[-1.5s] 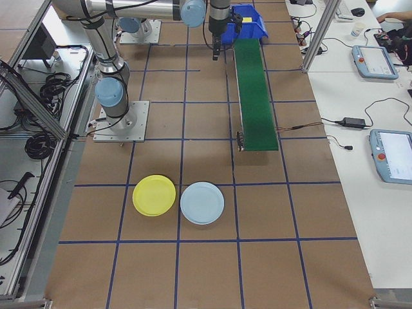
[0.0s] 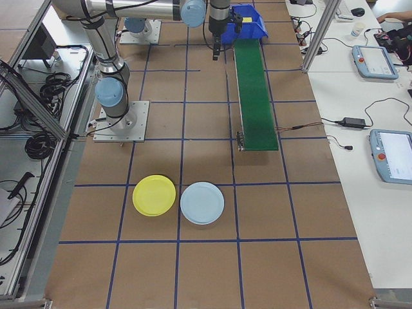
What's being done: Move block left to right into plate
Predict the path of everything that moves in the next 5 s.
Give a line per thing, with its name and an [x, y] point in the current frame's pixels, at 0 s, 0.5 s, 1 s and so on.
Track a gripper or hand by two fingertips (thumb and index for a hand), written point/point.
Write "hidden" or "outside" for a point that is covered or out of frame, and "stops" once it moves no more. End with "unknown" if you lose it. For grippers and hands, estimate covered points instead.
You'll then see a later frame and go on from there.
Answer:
purple block: hidden hidden hidden hidden hidden [238, 10] [241, 9] [245, 18] [249, 32] [249, 39] [250, 45]
robot's left gripper: outside/[228, 5] [234, 5]/[229, 12] [233, 15]/[228, 21] [227, 27]/[225, 31] [229, 27]/[228, 29] [234, 12]/[233, 15] [237, 3]/[236, 7] [242, 18]/[241, 21] [247, 31]/[244, 38] [246, 31]/[244, 38] [244, 11]/[241, 19]

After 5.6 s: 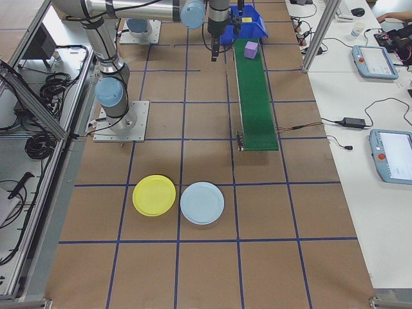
purple block: [251, 50] [251, 54] [252, 58] [253, 62] [254, 66] [254, 70] [255, 74] [255, 79] [255, 83] [256, 88] [257, 92]
yellow block: [247, 22] [247, 22] [247, 22] hidden hidden hidden hidden [245, 39] [245, 41] [246, 45] [246, 49]
robot's left gripper: [244, 8]/[242, 16] [246, 16]/[245, 23] [249, 18]/[248, 25] [248, 27]/[248, 30] [249, 15]/[249, 18] [247, 15]/[247, 18] [245, 33]/[245, 37] [246, 35]/[245, 42] [245, 24]/[245, 32] outside/[230, 7] outside
robot's right gripper: [214, 48]/[214, 61] [213, 48]/[214, 61] [213, 48]/[214, 61] [213, 48]/[214, 61] [220, 52]/[218, 66] [242, 73]/[237, 89] [265, 84]/[259, 100] [269, 81]/[261, 97] [269, 82]/[262, 99] [269, 86]/[262, 102] [271, 88]/[264, 104]

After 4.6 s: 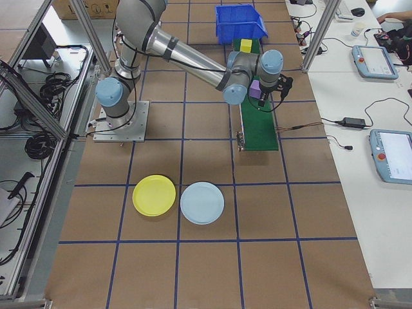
purple block: [256, 89] [257, 94] [258, 98] [259, 102] [258, 107] [257, 112] [254, 120] [234, 152] [218, 179] [207, 197] [204, 202]
yellow block: [246, 46] [247, 50] [247, 54] [248, 58] hidden hidden hidden hidden [250, 78] [251, 82] hidden
hand on the right: [380, 22]/[376, 21] [381, 21]/[376, 20] [381, 21]/[376, 19] [381, 20]/[375, 17] outside outside outside outside [385, 21]/[380, 19] [393, 23]/[387, 18] [396, 23]/[389, 18]
robot's right gripper: [269, 87]/[263, 104] [271, 88]/[264, 104] [271, 88]/[265, 105] [270, 91]/[264, 107] [267, 99]/[263, 112] [263, 109]/[262, 116] [260, 119]/[260, 124] [245, 147]/[245, 153] [217, 178]/[217, 191] [208, 184]/[206, 204] [210, 182]/[207, 202]

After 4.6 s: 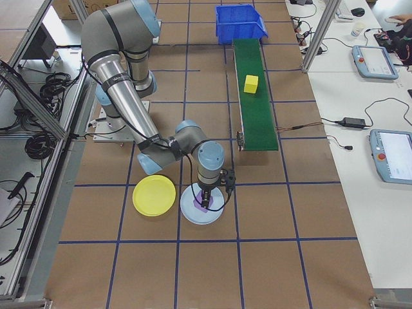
yellow block: [251, 84] hidden hidden hidden [254, 105] [254, 109] [254, 114] [253, 119] [252, 125] [243, 133] [211, 151]
robot's right gripper: [207, 184]/[205, 204] [215, 179]/[212, 198] [239, 151]/[237, 169] [257, 120]/[252, 137] [266, 102]/[258, 120] [267, 97]/[259, 114] [264, 100]/[257, 117] [262, 110]/[258, 126] [257, 126]/[256, 130] [248, 134]/[249, 137] [213, 152]/[214, 155]

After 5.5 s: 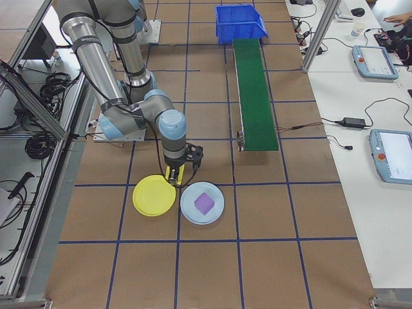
yellow block: [174, 174] [154, 186] [157, 192] [160, 194] stops
robot's right gripper: [177, 174]/[177, 178] [155, 178]/[150, 190] [162, 179]/[154, 198] [177, 173]/[171, 192] [185, 142]/[178, 161] [194, 109]/[190, 127] [205, 61]/[203, 78] [207, 32]/[207, 45] [214, 37]/[215, 50] stops

